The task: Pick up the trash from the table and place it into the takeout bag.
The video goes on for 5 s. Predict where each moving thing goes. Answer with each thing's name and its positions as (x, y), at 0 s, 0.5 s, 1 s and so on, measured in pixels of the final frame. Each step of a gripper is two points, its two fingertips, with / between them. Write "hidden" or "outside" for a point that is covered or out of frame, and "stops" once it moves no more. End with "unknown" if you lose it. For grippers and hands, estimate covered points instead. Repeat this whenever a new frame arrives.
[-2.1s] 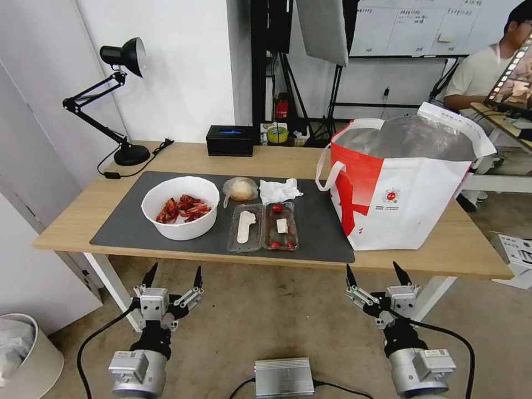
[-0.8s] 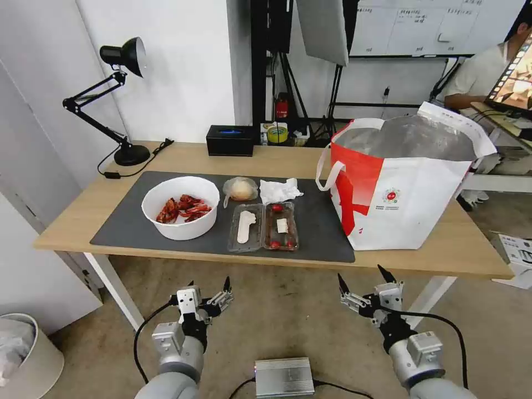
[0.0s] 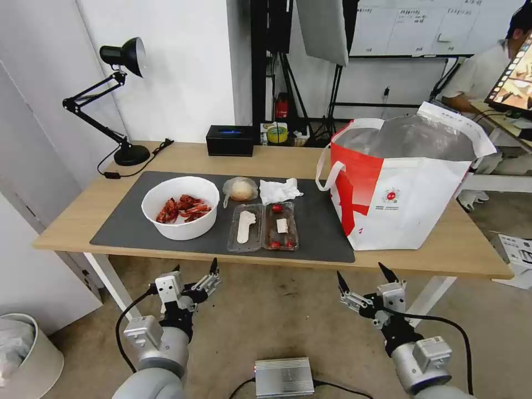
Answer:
robot's left gripper: (178, 267)/(216, 259) (219, 281)/(243, 260) (231, 282)/(251, 258) (233, 276)/(250, 251) (240, 271)/(254, 244) (247, 268)/(261, 242) (251, 259)/(263, 233) (248, 256)/(260, 229) (243, 255)/(255, 228) (244, 253)/(255, 226) (240, 245)/(250, 218)
robot's right gripper: (380, 266)/(339, 274) (377, 263)/(336, 272) (375, 265)/(334, 273) (374, 265)/(333, 274) (373, 266)/(332, 275) (372, 266)/(331, 276) (373, 268)/(333, 277) (372, 269)/(332, 278) (368, 271)/(329, 279) (365, 272)/(327, 281) (363, 275)/(325, 283)

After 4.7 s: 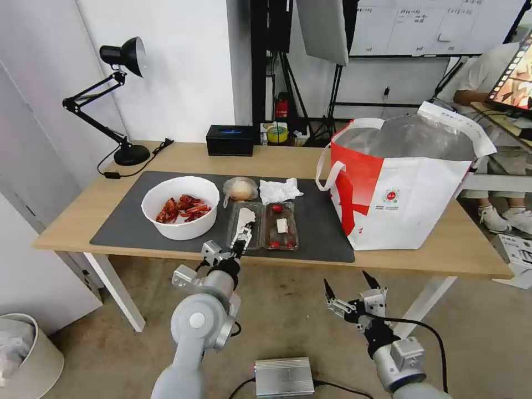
clear plastic clamshell box: (263, 226) (266, 224) (271, 223) (277, 223) (280, 224) stops
robot's left gripper: (242, 250)/(252, 223) (240, 238)/(249, 211) (246, 232)/(255, 205) (255, 230)/(265, 203) (261, 231)/(274, 206) (268, 211)/(285, 206) (302, 219)/(306, 221) (295, 221)/(295, 221) (296, 223)/(296, 223) (283, 225)/(283, 225) (278, 228)/(279, 228)
robot's right gripper: (364, 274)/(326, 282) (361, 275)/(323, 283) (363, 272)/(324, 281) (367, 272)/(327, 280) (371, 271)/(330, 278) (374, 266)/(333, 273) (375, 262)/(336, 266) (373, 246)/(336, 248) (367, 236)/(335, 234) (354, 224)/(328, 215) (332, 220)/(311, 205)

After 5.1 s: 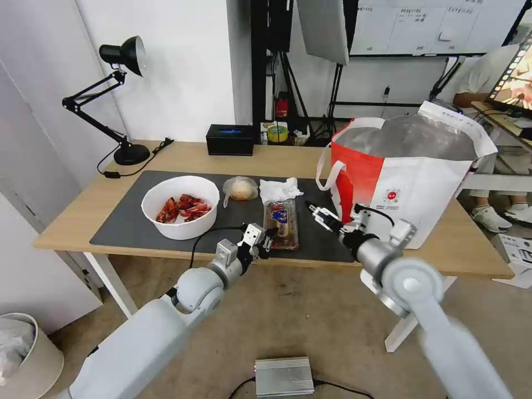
clear plastic clamshell box: (281, 224) (281, 224) (280, 224) (280, 224) (279, 224) (278, 224) (276, 224) (274, 224) (274, 224) (282, 209) (308, 160)
robot's left gripper: (278, 229)/(278, 229) (277, 230)/(278, 230) (278, 231)/(278, 231) (279, 231)/(279, 231) (279, 233)/(279, 233) (278, 233)/(278, 233) (277, 232)/(277, 232) (274, 231)/(275, 231) (263, 229)/(263, 229) (243, 230)/(251, 232) (226, 229)/(253, 236)
robot's right gripper: (328, 219)/(307, 204) (310, 219)/(289, 203) (302, 220)/(280, 205) (293, 218)/(271, 203) (292, 224)/(270, 209) (288, 222)/(266, 207) (282, 222)/(268, 212) (278, 221)/(277, 220) (279, 219)/(279, 219) (286, 206)/(286, 206) (320, 137)/(320, 136)

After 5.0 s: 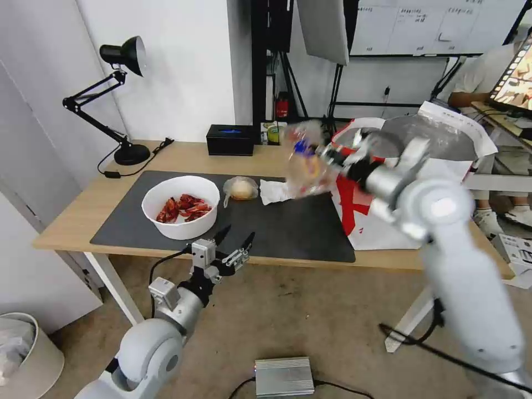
clear plastic clamshell box: (308, 160) (374, 123) (417, 112) (411, 136) hidden hidden hidden hidden hidden hidden hidden
robot's left gripper: (226, 229)/(253, 236) (222, 229)/(257, 237) (225, 225)/(260, 232) (225, 224)/(260, 232) (224, 223)/(260, 232) (220, 220)/(256, 228) (217, 218)/(253, 226) (216, 216)/(252, 225) (218, 219)/(253, 227) (208, 238)/(242, 249) (204, 243)/(239, 253)
robot's right gripper: (320, 137)/(320, 136) (397, 85)/(397, 84) (429, 98)/(428, 98) (421, 121)/(421, 121) (428, 122)/(416, 118) (425, 114)/(396, 104) (367, 164)/(334, 172) (354, 221)/(322, 230) (352, 240)/(320, 250) (356, 246)/(323, 252) (356, 249)/(323, 255)

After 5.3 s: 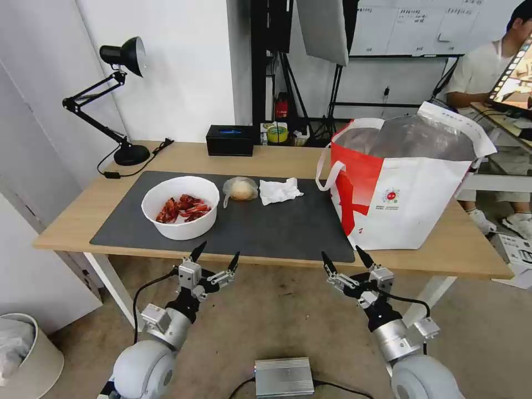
robot's left gripper: (205, 243)/(239, 254) (204, 246)/(238, 255) (203, 247)/(236, 256) (197, 248)/(232, 257) (190, 249)/(225, 256) (189, 248)/(224, 255) (192, 248)/(228, 256) (195, 249)/(231, 256) stops
robot's right gripper: (356, 249)/(323, 254) (356, 247)/(324, 252) (348, 236)/(316, 240) (312, 198)/(282, 198) (292, 181)/(262, 180) (290, 180)/(261, 179) (300, 181)/(272, 180) (298, 186)/(270, 186) (297, 191)/(270, 191) (291, 191)/(272, 191) (285, 190)/(280, 190)

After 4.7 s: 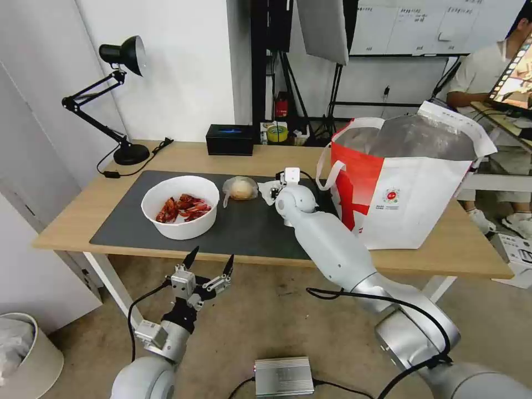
crumpled white tissue: (276, 191) (276, 186) (291, 172) (340, 133) (392, 122) (399, 136) hidden hidden hidden hidden hidden
robot's left gripper: (197, 249)/(233, 256) (198, 248)/(234, 255) (196, 250)/(233, 258) (196, 252)/(233, 260) (201, 251)/(238, 259) (203, 248)/(240, 258) (205, 248)/(243, 257) (200, 247)/(238, 256) (192, 245)/(230, 253) (190, 245)/(227, 254) (186, 251)/(222, 259)
robot's right gripper: (289, 191)/(275, 191) (279, 185)/(279, 185) (278, 191)/(278, 191) (341, 124)/(341, 124) (411, 119)/(410, 119) (416, 135)/(404, 132) (432, 140)/(398, 133) (406, 106)/(370, 96) (355, 183)/(319, 196) (356, 248)/(321, 258) (358, 261)/(323, 268)

